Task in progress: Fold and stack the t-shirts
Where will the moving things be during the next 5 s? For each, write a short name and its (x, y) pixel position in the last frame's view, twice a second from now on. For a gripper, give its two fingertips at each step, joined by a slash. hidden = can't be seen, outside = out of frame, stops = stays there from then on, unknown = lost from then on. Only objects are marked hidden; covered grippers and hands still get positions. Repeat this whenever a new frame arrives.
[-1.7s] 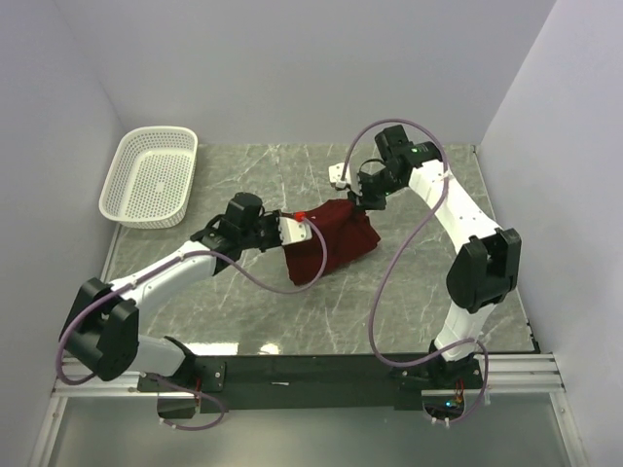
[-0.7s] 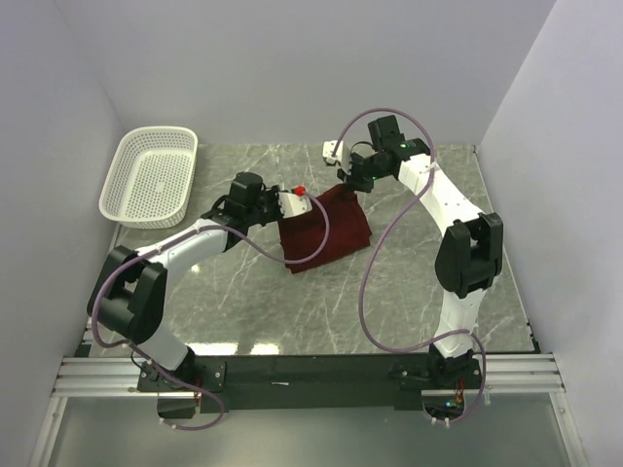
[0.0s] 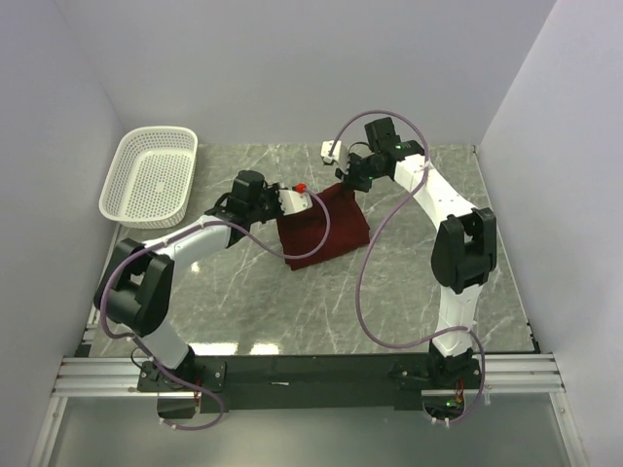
robot's left gripper: (280, 200)/(280, 200) (279, 199)/(279, 199) (280, 196)/(280, 197) (257, 160)/(280, 182) (260, 177)/(286, 188) (261, 200)/(274, 197) (268, 207)/(276, 203) (272, 211)/(278, 207) (275, 209)/(275, 209) stops
robot's right gripper: (342, 187)/(342, 186) (343, 188)/(343, 187) (342, 189)/(343, 186) (334, 178)/(349, 162) (336, 213)/(346, 204) (347, 207)/(358, 202) (346, 206)/(357, 202) (346, 206)/(357, 201) (347, 207)/(358, 202) (349, 209)/(361, 204) (354, 218)/(354, 218)

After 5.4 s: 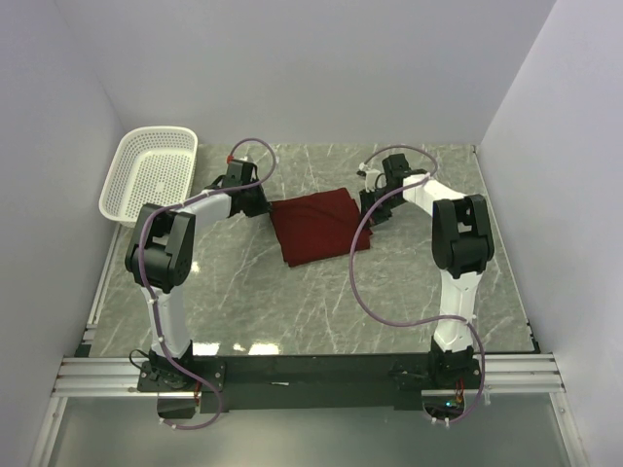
robot's left gripper: (270, 208)/(271, 208) (260, 199)/(276, 192) (281, 217)/(294, 214) (299, 250)/(309, 247) (299, 251)/(309, 249) (298, 251)/(309, 249) (275, 201)/(297, 203) (238, 226)/(263, 227) (240, 227)/(263, 228) (233, 226)/(258, 227) (232, 232)/(256, 233)
robot's right gripper: (360, 228)/(360, 228) (359, 215)/(368, 212) (345, 188)/(353, 187) (343, 192)/(350, 192) (343, 197)/(343, 197) (342, 188)/(353, 189) (351, 210)/(367, 206) (365, 233)/(369, 232) (364, 235)/(377, 231) (356, 217)/(372, 212) (351, 229)/(364, 227)

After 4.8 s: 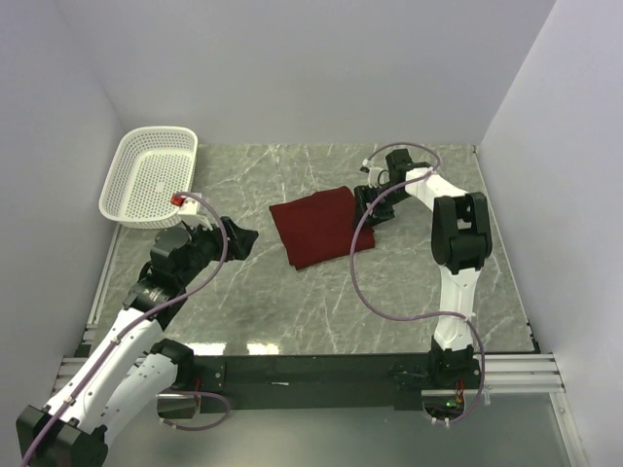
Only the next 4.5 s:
dark red t-shirt: (322, 227) (318, 229) (354, 223) (419, 203) (434, 197) stops
robot's left gripper: (231, 231)/(256, 231) (232, 234)/(256, 234) (231, 235)/(255, 235) (232, 235)/(256, 235) (233, 235)/(257, 235) (225, 226)/(254, 227) (195, 219)/(228, 216) (182, 220)/(215, 214) stops
robot's right gripper: (352, 228)/(367, 225) (353, 233)/(358, 233) (382, 228)/(383, 228) (463, 202)/(465, 202) (463, 202)/(480, 202) (448, 197)/(468, 193) (429, 228)/(462, 219) (458, 218)/(496, 226) (467, 218)/(505, 231) (467, 222)/(504, 234)

